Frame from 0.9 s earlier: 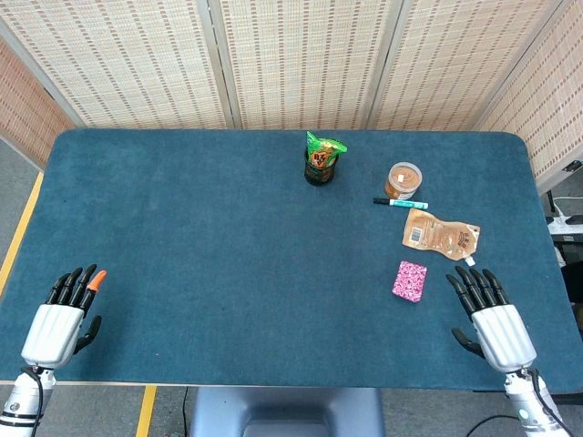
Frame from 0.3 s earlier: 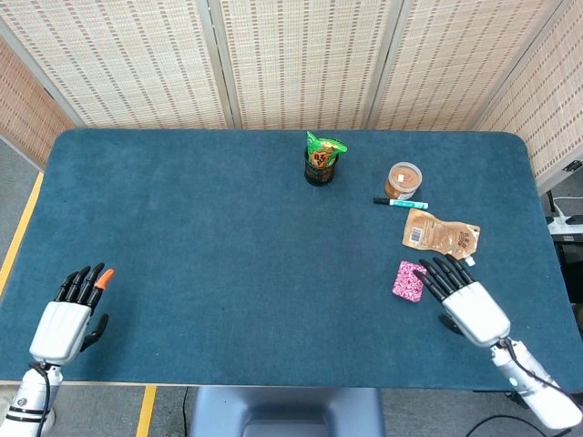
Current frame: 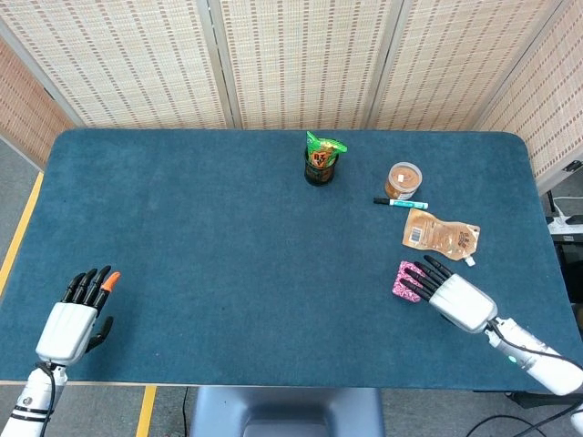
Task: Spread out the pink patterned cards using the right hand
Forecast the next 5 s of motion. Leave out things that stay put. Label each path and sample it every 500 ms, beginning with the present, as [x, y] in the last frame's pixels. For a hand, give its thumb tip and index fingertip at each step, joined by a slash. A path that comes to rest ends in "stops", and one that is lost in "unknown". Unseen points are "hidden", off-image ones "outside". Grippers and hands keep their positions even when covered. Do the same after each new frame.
pink patterned cards: [410, 281] [410, 281] [410, 281] [410, 281] [410, 282] [409, 283] [398, 284] [372, 288] [356, 290] stops
left robot hand: [111, 318]/[118, 273] [113, 317]/[121, 272] [112, 315]/[119, 270] [114, 315]/[122, 271] [115, 317]/[124, 273] [115, 318]/[123, 274] [115, 317]/[123, 273] [114, 317]/[122, 273] [113, 318]/[121, 273] [115, 318]/[123, 274] [120, 320]/[130, 276]
right robot hand: [428, 303]/[400, 280] [414, 293]/[394, 280] [406, 288]/[387, 276] [406, 287]/[390, 275] [407, 287]/[392, 274] [405, 287]/[390, 274] [396, 289]/[380, 276] [371, 293]/[353, 281] [359, 294]/[336, 277] [394, 288]/[363, 264] [412, 291]/[389, 272]

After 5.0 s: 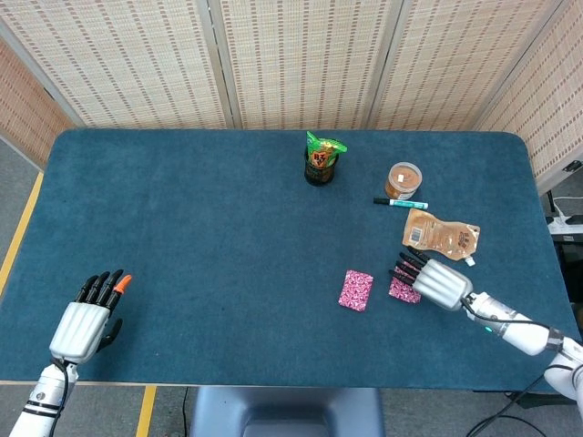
pink patterned cards: [406, 282] [406, 282] [404, 281] [404, 281] [406, 281] [411, 282] [409, 283] [406, 283] [396, 314] [394, 332] [393, 332]
right robot hand: [412, 291]/[389, 272] [406, 291]/[385, 277] [404, 290]/[386, 279] [404, 290]/[387, 278] [406, 289]/[390, 278] [408, 289]/[393, 278] [406, 289]/[391, 278] [403, 289]/[388, 278] [394, 322]/[376, 313] [392, 341]/[373, 332] [401, 339]/[373, 318]

